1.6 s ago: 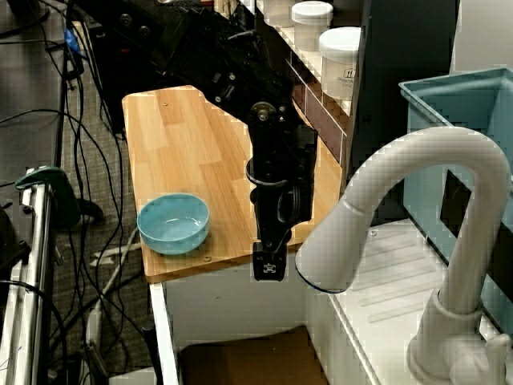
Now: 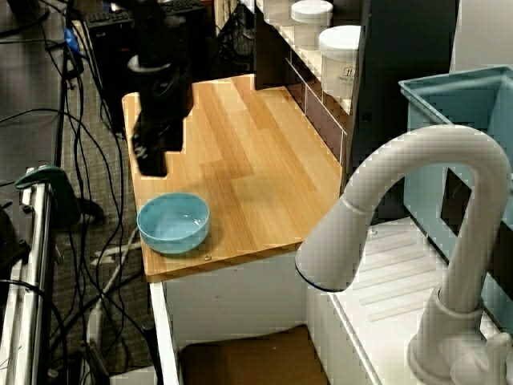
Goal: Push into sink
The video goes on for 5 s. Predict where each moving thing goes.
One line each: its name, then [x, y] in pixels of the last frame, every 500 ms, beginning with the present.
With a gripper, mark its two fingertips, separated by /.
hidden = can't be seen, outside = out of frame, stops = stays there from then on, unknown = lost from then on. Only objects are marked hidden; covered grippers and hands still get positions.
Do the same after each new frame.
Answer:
teal bowl: [173, 224] [174, 224] [174, 224] [186, 226] [242, 239] [254, 261] [275, 318] [284, 341] stops
black robot gripper: [167, 150]/[174, 150] [163, 172]/[170, 172] [160, 194]/[166, 195] [166, 214]/[173, 215] [212, 227]/[218, 229] [218, 233]/[225, 236] [212, 240]/[218, 243] [211, 241]/[218, 243] [215, 238]/[221, 240] stops

